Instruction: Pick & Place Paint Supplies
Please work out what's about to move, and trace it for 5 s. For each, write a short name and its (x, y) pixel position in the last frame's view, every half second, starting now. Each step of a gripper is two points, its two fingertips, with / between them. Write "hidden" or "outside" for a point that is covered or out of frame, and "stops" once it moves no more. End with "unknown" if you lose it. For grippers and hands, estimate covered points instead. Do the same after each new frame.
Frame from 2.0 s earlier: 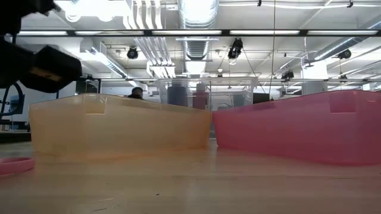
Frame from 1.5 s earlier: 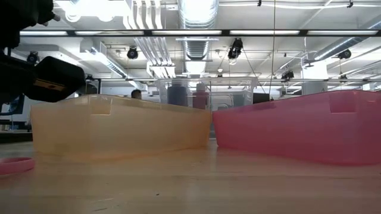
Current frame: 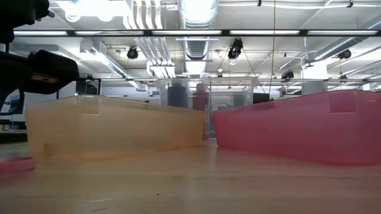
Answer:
pink-handled scissors: (12, 165) (12, 165) (10, 166) (6, 166) (2, 167) hidden hidden hidden (174, 32) (250, 56) hidden
robot's left gripper: outside outside outside outside outside outside outside outside (167, 36)/(167, 36) (237, 61)/(237, 61) (261, 70)/(261, 70)

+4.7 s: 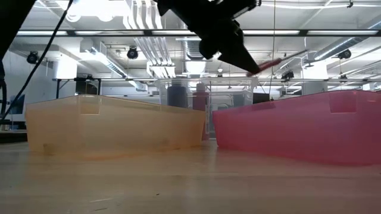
robot's left gripper: (256, 66)/(256, 66) (261, 70)/(262, 70) (225, 21)/(225, 21) outside (181, 7)/(182, 5) stops

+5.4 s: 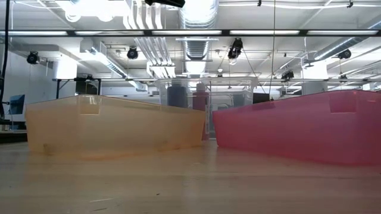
pink-handled scissors: hidden hidden hidden hidden (306, 84) (304, 92) hidden hidden hidden hidden hidden
robot's left gripper: (182, 5)/(183, 3) (182, 6)/(183, 4) (182, 6)/(183, 4) (175, 14)/(176, 12) (159, 15)/(160, 13) (154, 29)/(155, 26) (138, 40)/(139, 37) (94, 87)/(95, 86) (83, 113)/(84, 113) (109, 107)/(109, 106) (128, 62)/(128, 61)
robot's right gripper: outside outside outside (333, 60)/(333, 60) (326, 96)/(326, 96) (318, 102)/(319, 103) (310, 92)/(316, 100) (287, 57)/(295, 69) (296, 63)/(305, 73) (296, 63)/(304, 73) (293, 60)/(301, 70)

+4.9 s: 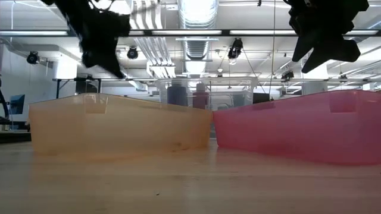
robot's left gripper: (118, 82)/(118, 82) (132, 44)/(132, 43) (113, 47)/(113, 47) (95, 58)/(95, 58) (93, 63)/(93, 63) (93, 64)/(93, 64) (94, 66)/(93, 66) stops
robot's right gripper: (294, 62)/(302, 72) (293, 52)/(301, 63) (291, 51)/(300, 62) (286, 47)/(294, 58) (279, 39)/(285, 52) (245, 21)/(248, 35) (231, 13)/(228, 27) (290, 25)/(283, 35) (304, 35)/(297, 44) (304, 51)/(296, 59) (308, 48)/(298, 56)

